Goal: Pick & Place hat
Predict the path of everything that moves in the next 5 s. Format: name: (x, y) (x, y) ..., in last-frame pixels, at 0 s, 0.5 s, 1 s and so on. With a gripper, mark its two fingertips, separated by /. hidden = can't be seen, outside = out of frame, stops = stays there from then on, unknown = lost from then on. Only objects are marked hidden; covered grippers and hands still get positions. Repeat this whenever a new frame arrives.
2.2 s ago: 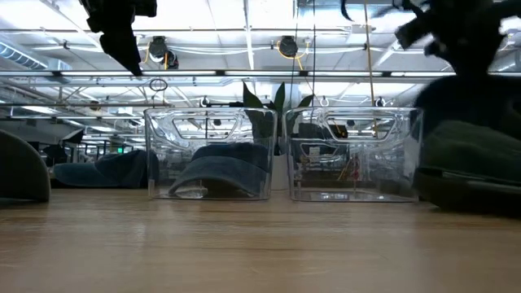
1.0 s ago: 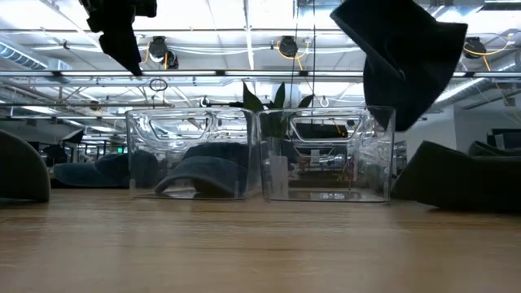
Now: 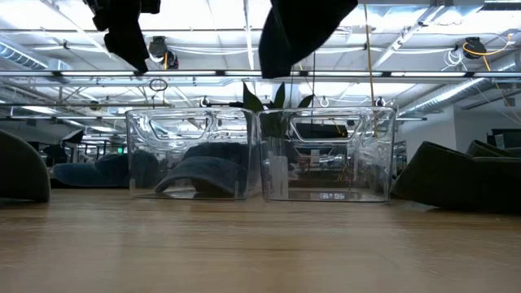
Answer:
navy blue baseball cap: (304, 15) (282, 10) (259, 5) (236, 0) (235, 0) (220, 1) (212, 0) (212, 0) (210, 0) (208, 0) (202, 0)
robot's left gripper: (147, 72)/(148, 59) (148, 72)/(149, 58) (148, 72)/(150, 58) (168, 55)/(168, 33) (182, 33)/(177, 7) (201, 2)/outside outside outside outside outside outside

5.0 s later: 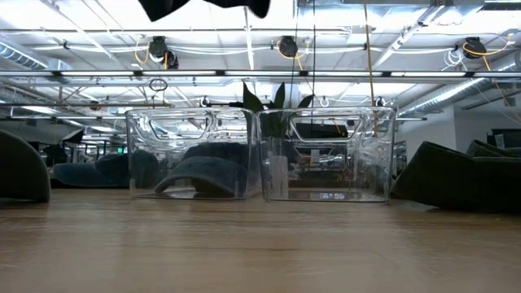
navy blue baseball cap: (202, 0) (184, 0) (191, 21) (204, 48) (217, 75) (213, 99) (208, 122) (206, 137) stops
robot's left gripper: outside outside outside (210, 25)/(210, 25) (218, 45)/(218, 45) (216, 82)/(215, 82) (219, 101)/(219, 101) (228, 98)/(223, 102) (221, 55)/(215, 62) (162, 66)/(166, 68) (161, 96)/(161, 97)
robot's right gripper: outside outside (302, 6)/(309, 7) outside outside outside outside outside stops

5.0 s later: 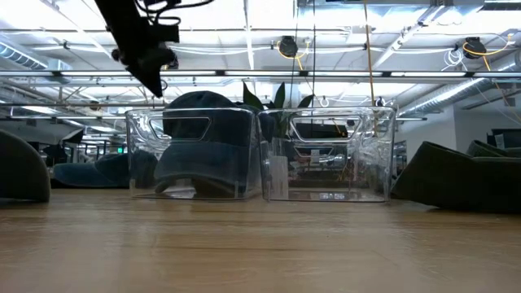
navy blue baseball cap: (207, 138) (206, 139) (204, 145) (200, 148) stops
robot's left gripper: (161, 96)/(161, 97) (193, 123)/(193, 123) (210, 143)/(210, 143) (209, 150)/(209, 151) (206, 123)/(206, 123) (197, 87)/(197, 87) (170, 56)/(170, 56) (137, 49)/(137, 49) (120, 59)/(120, 59) (116, 68)/(116, 68) (105, 72)/(115, 72)

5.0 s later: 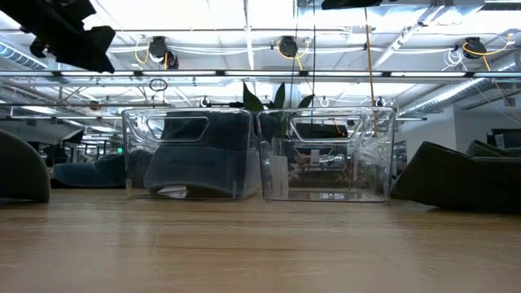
navy blue baseball cap: (112, 169) (112, 169) (112, 169) (113, 169) (113, 169) (118, 164) (127, 156) (142, 136) (161, 92) (169, 59) (174, 35)
robot's left gripper: (105, 72)/(115, 72) (97, 94)/(116, 95) (95, 118)/(115, 124) (114, 138)/(129, 145) (127, 152)/(140, 161) (131, 164)/(133, 165) (134, 147)/(134, 147) (146, 108)/(146, 108) (158, 66)/(158, 66) (162, 31)/(162, 31) outside
robot's right gripper: (325, 3)/(336, 3) (325, 3)/(336, 3) (325, 4)/(336, 3) (324, 7)/(336, 6) (324, 8)/(336, 7) (325, 8)/(335, 7) (324, 8)/(335, 7) (322, 5)/(332, 6) outside/(318, 3) outside/(315, 2) outside

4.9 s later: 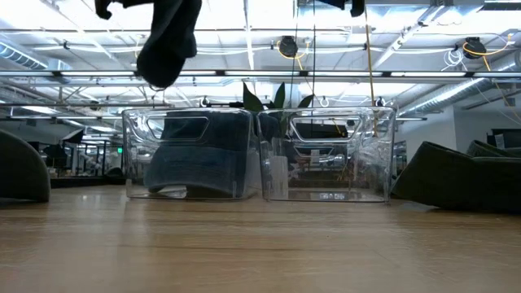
navy blue baseball cap: (169, 36) (190, 29) (225, 19) (251, 18) (260, 19) (266, 21) (268, 18) (269, 18) (291, 29) (307, 34) (278, 10)
robot's right gripper: outside outside/(285, 6) outside/(275, 6) outside/(276, 3) outside/(277, 5) outside/(275, 4) (270, 9)/(273, 14) (274, 15)/(274, 15) (308, 18)/(308, 18) outside outside

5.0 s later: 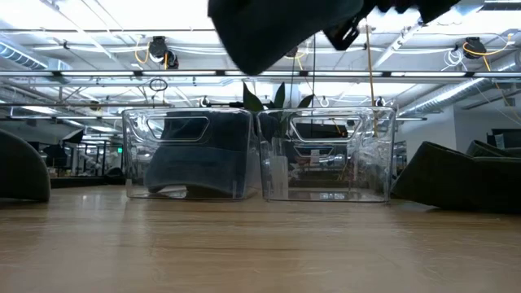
navy blue baseball cap: (278, 10) (252, 42) (247, 35) (242, 28) (234, 27) (225, 27) (218, 10) (153, 18) (184, 33) (208, 72) (217, 88)
robot's left gripper: outside outside outside outside outside outside outside outside outside (202, 10)/(202, 10) (207, 25)/(207, 25)
robot's right gripper: outside (302, 1)/(302, 1) outside outside (289, 11)/(289, 11) (287, 20)/(287, 20) (280, 5)/(277, 15) outside outside outside outside

